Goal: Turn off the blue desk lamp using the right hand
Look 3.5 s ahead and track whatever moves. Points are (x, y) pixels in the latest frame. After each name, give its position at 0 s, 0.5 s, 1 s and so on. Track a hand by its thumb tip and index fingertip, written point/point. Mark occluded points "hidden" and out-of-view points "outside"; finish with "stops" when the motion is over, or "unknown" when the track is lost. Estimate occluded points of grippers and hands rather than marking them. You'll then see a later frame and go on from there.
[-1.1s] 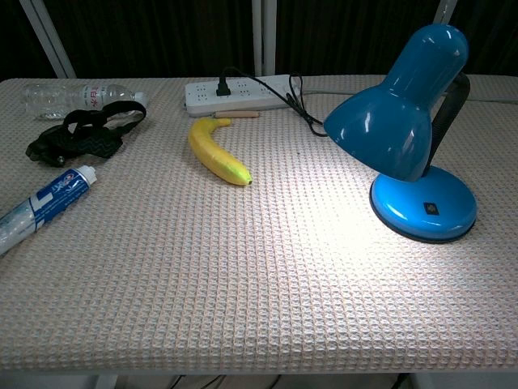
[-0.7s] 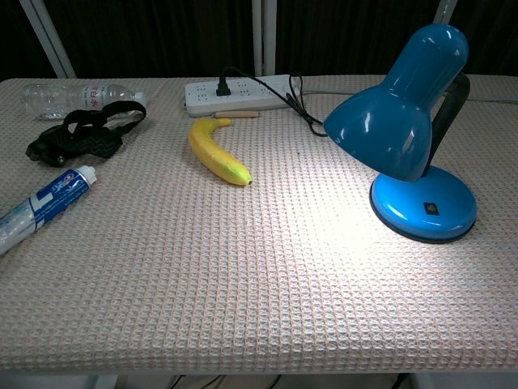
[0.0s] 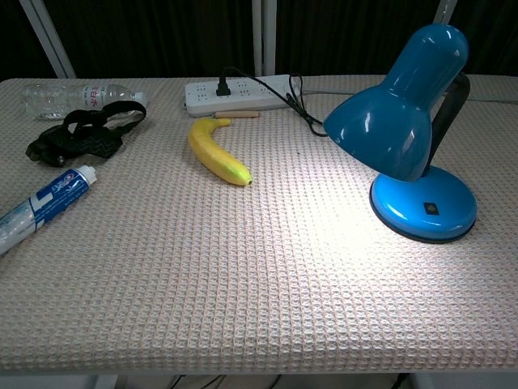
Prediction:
right robot hand: outside outside (516, 225)/(512, 182) (513, 233)/(448, 194) (490, 241)/(428, 205) (488, 240)/(427, 204) (493, 236)/(433, 197) (516, 212)/(467, 171)

